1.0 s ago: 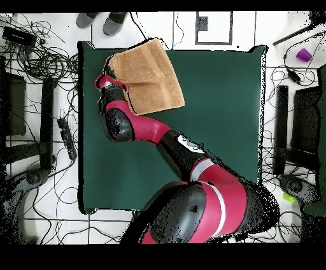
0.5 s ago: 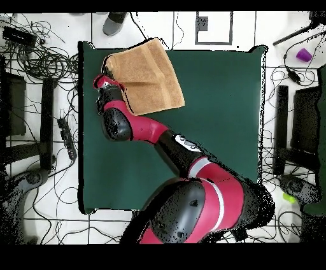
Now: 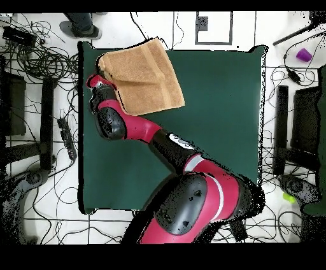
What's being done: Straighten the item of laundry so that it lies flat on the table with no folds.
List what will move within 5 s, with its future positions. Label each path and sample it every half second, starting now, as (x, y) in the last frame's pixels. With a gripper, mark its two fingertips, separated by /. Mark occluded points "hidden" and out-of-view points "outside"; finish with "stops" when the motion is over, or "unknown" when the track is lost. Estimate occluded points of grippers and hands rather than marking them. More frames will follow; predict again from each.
tan towel: (143, 78) (139, 77) (136, 77) stops
gripper: (100, 67)/(100, 67) (91, 68)/(91, 68) (88, 70)/(88, 70) (87, 69)/(88, 70) (82, 64)/(90, 70) (82, 64)/(90, 69) (84, 65)/(93, 70) (86, 64)/(94, 69) (89, 60)/(97, 65) (85, 39)/(94, 45) (68, 20)/(78, 28)

